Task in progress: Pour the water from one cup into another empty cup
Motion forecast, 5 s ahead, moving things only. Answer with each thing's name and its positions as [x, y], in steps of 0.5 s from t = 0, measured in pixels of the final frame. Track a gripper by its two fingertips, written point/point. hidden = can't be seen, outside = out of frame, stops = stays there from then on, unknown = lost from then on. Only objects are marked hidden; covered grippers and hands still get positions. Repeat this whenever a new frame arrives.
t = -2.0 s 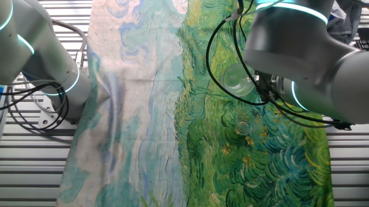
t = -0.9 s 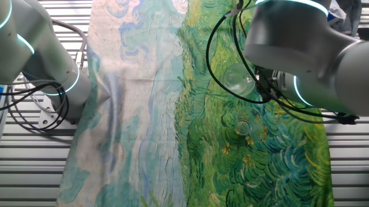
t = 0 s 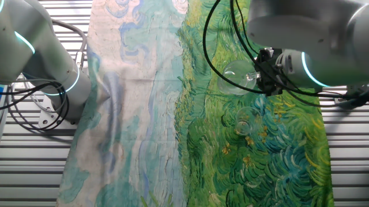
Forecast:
clear cup with handle: [237, 78] [236, 83] [234, 88] [233, 92] [234, 90] [233, 89] [233, 89] [233, 88] [238, 99] [244, 114] [252, 129]
gripper: [255, 73]/[256, 79] [254, 78]/[255, 83] [251, 83]/[253, 88] [250, 87]/[252, 92] [252, 84]/[253, 89] [251, 85]/[252, 90] [251, 85]/[252, 90] [251, 85]/[253, 90] [251, 85]/[253, 90] [260, 109]/[262, 114] [270, 123]/[272, 128]

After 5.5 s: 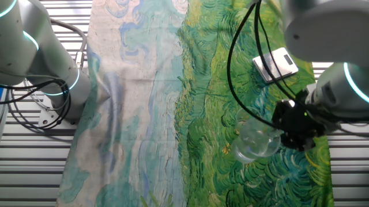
clear cup with handle: [257, 140] [260, 149] [261, 150] [262, 151] [262, 151] [263, 150] [263, 149] [264, 149] [263, 145] [258, 131] [253, 116]
gripper: [273, 133]/[276, 139] [277, 142]/[279, 148] [278, 143]/[280, 149] [278, 145]/[280, 150] [279, 144]/[282, 149] [280, 143]/[283, 147] [279, 143]/[282, 147] [279, 143]/[282, 147] [280, 141]/[283, 146] [280, 136]/[284, 141] [278, 116]/[281, 121]

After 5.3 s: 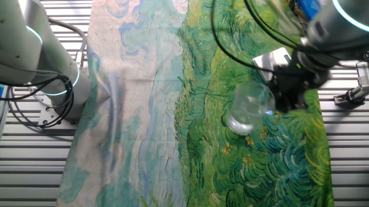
clear cup with handle: [250, 108] [243, 89] [239, 81] [241, 77] [242, 76] [246, 78] [246, 79] [247, 81] [247, 83] [247, 84] [247, 86]
gripper: [270, 103]/[272, 108] [263, 89]/[263, 94] [259, 80]/[259, 86] [260, 75]/[260, 81] [260, 76]/[260, 81] [264, 77]/[265, 82] [263, 77]/[263, 82] [264, 78]/[264, 83] [263, 80]/[263, 85] stops

